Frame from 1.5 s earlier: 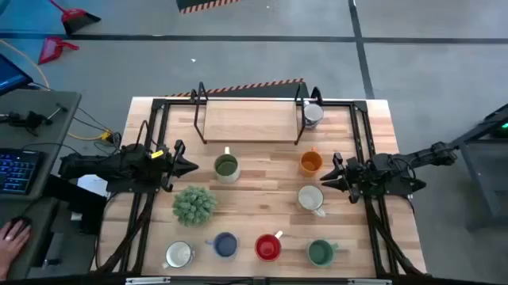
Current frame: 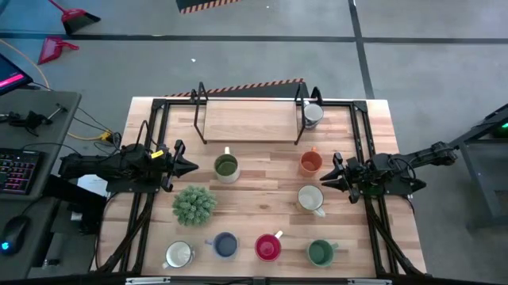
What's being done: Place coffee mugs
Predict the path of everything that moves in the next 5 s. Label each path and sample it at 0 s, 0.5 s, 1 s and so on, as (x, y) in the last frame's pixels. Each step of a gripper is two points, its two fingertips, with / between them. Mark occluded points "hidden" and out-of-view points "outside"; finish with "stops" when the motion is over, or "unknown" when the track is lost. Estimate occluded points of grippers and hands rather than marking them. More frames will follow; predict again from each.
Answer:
robot's left gripper: (199, 167)/(199, 167) (199, 168)/(199, 168) (199, 167)/(199, 167) (200, 157)/(200, 157) (195, 145)/(195, 145) (182, 138)/(182, 138) (178, 140)/(178, 140) (202, 142)/(202, 144) (217, 155)/(218, 160) (221, 157)/(223, 162) (220, 155)/(223, 160)
robot's right gripper: (321, 184)/(320, 180) (321, 184)/(320, 180) (321, 184)/(320, 180) (321, 184)/(320, 180) (320, 171)/(320, 167) (332, 141)/(332, 138) (339, 131)/(340, 128) (336, 135)/(338, 132) (332, 141)/(335, 138) (333, 142)/(335, 139) (332, 146)/(334, 143)

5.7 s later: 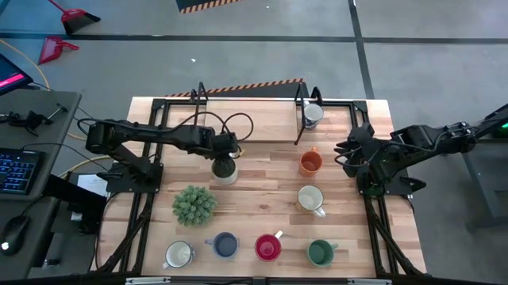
white mug with green interior: (225, 169) (225, 170) (225, 170) (223, 171) (227, 160) (232, 135) (229, 117) (226, 111) (225, 108) (228, 113) (228, 113)
robot's left gripper: (223, 150)/(226, 155) (217, 153)/(220, 159) (216, 154)/(219, 161) (216, 161)/(218, 165) (225, 158)/(225, 159) (224, 120)/(224, 121) (222, 113)/(222, 113) (213, 102)/(213, 102) (217, 102)/(217, 102) (221, 106)/(221, 106) (221, 106)/(222, 107)
robot's right gripper: (334, 149)/(336, 146) (334, 150)/(336, 147) (334, 150)/(336, 147) (334, 151)/(336, 148) (336, 150)/(337, 147) (334, 146)/(336, 143) (330, 149)/(331, 145) (324, 151)/(326, 148) stops

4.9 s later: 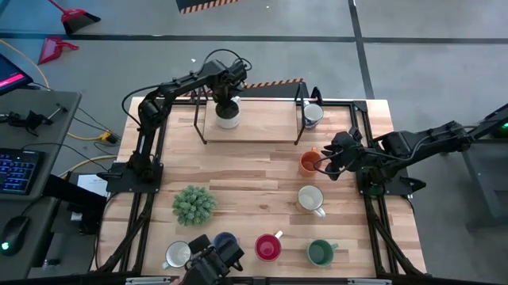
robot's left gripper: (221, 106)/(222, 107) (222, 105)/(223, 107) (221, 100)/(224, 105) (224, 95)/(226, 102) (191, 122)/(192, 129) (192, 158)/(192, 164) (213, 171)/(212, 177) stops
robot's right gripper: (322, 151)/(324, 148) (322, 151)/(324, 148) (322, 151)/(324, 148) (322, 151)/(324, 147) (325, 147)/(326, 144) (329, 143)/(330, 140) (307, 142)/(309, 139) (277, 121)/(279, 118) (258, 109)/(260, 106) (243, 115)/(245, 113) (236, 119)/(236, 119)

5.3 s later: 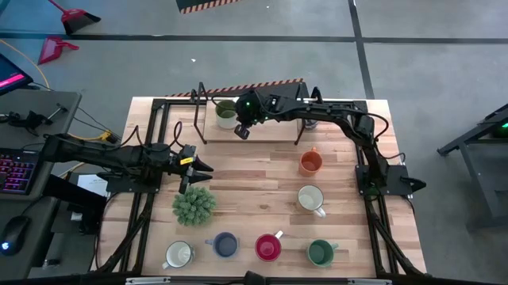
white mug with green interior: (228, 113) (227, 113) (224, 111) (223, 111) (223, 111) (222, 111) (221, 111) stops
robot's right gripper: (236, 119)/(236, 119) (238, 112)/(238, 112) (235, 115)/(235, 115) (234, 110)/(234, 110) (232, 111)/(232, 111) (231, 113)/(231, 113) (230, 112)/(230, 112) (230, 109)/(230, 109) (231, 110)/(231, 110) (228, 111)/(228, 111) (228, 120)/(228, 120)

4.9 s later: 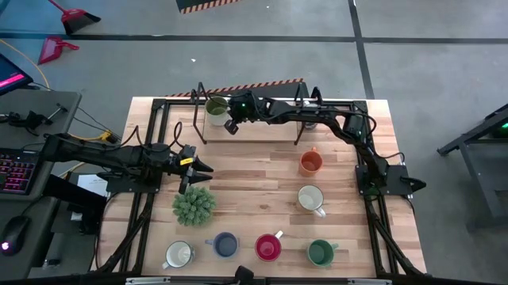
robot's left gripper: (213, 172)/(212, 178) (213, 173)/(212, 179) (213, 170)/(213, 176) (215, 161)/(215, 166) (214, 154)/(215, 159) stops
robot's right gripper: (227, 115)/(227, 115) (249, 111)/(249, 111) (306, 117)/(306, 117) (326, 137)/(327, 137) (325, 131)/(325, 131) (333, 115)/(333, 115) (323, 105)/(323, 105) (317, 106)/(322, 103) (317, 110)/(323, 107) (316, 116)/(322, 113) (317, 117)/(319, 116)

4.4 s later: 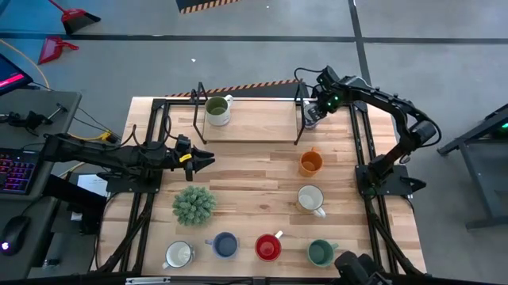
blue and white patterned mug: (311, 116) (312, 117) (315, 114) (325, 94) (310, 87) (280, 89) (260, 89) (249, 98) (247, 108) (249, 110) (250, 111)
robot's left gripper: (214, 156)/(215, 160) (214, 156)/(215, 160) (214, 156)/(215, 160) (214, 157)/(215, 161) (215, 160)/(215, 165) (215, 163)/(215, 168) (215, 164)/(215, 169) stops
robot's right gripper: (317, 115)/(323, 112) (316, 117)/(320, 116) (320, 112)/(320, 112) (342, 90)/(342, 90) (323, 81)/(323, 81) (287, 87)/(287, 87) (270, 83)/(270, 83) (257, 95)/(257, 95) (253, 103)/(253, 103) (258, 103)/(258, 103) (257, 107)/(257, 107)

